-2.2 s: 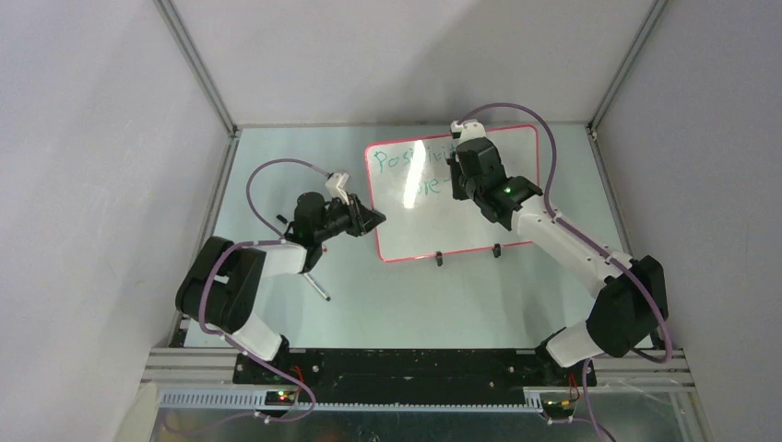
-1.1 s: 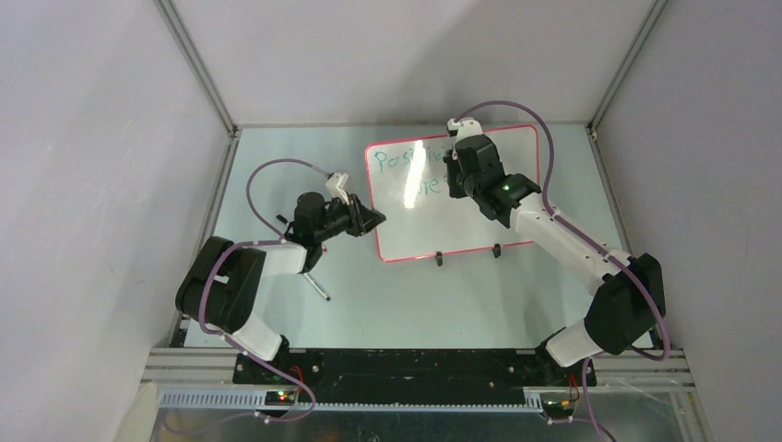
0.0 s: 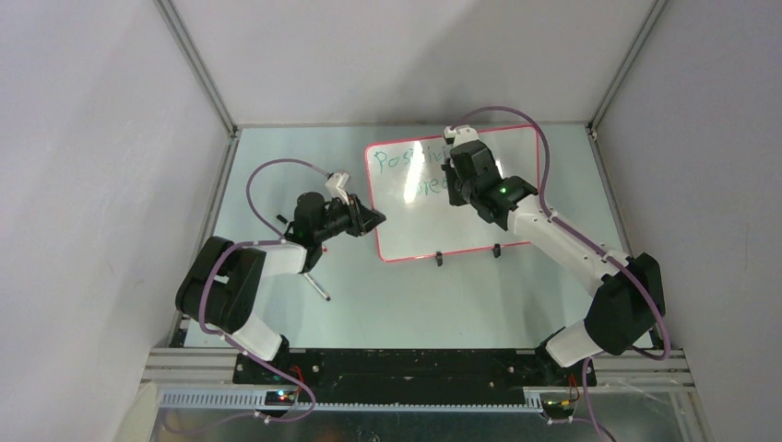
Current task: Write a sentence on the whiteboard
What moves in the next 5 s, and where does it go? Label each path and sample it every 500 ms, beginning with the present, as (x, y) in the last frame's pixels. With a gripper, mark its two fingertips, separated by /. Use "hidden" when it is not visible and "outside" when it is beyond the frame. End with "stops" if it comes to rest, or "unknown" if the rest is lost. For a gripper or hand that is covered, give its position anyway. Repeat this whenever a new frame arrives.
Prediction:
green marker: (445, 172) (455, 168) (462, 168) stops
robot's right gripper: (453, 189)/(455, 188) (459, 185)/(461, 184) (469, 181)/(471, 181) (467, 184)/(469, 184) (467, 182)/(470, 182) (466, 181)/(468, 180) (463, 182)/(465, 181) (464, 187)/(466, 186) (466, 186)/(468, 186) stops

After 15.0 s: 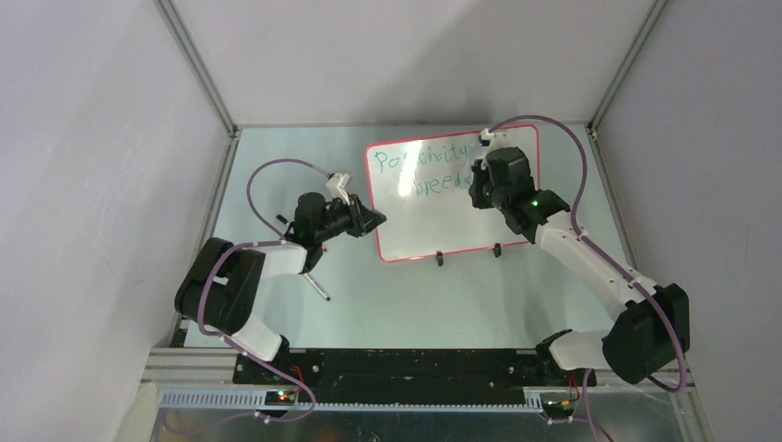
green marker: (473, 173) (488, 171) (495, 170) (494, 170) (494, 170) (495, 169) (500, 167) stops
robot's right gripper: (473, 190)/(475, 189) (484, 182)/(487, 182) (493, 178)/(496, 179) (490, 177)/(493, 177) (491, 177)/(493, 177) (492, 182)/(494, 182) (497, 177)/(499, 177) stops

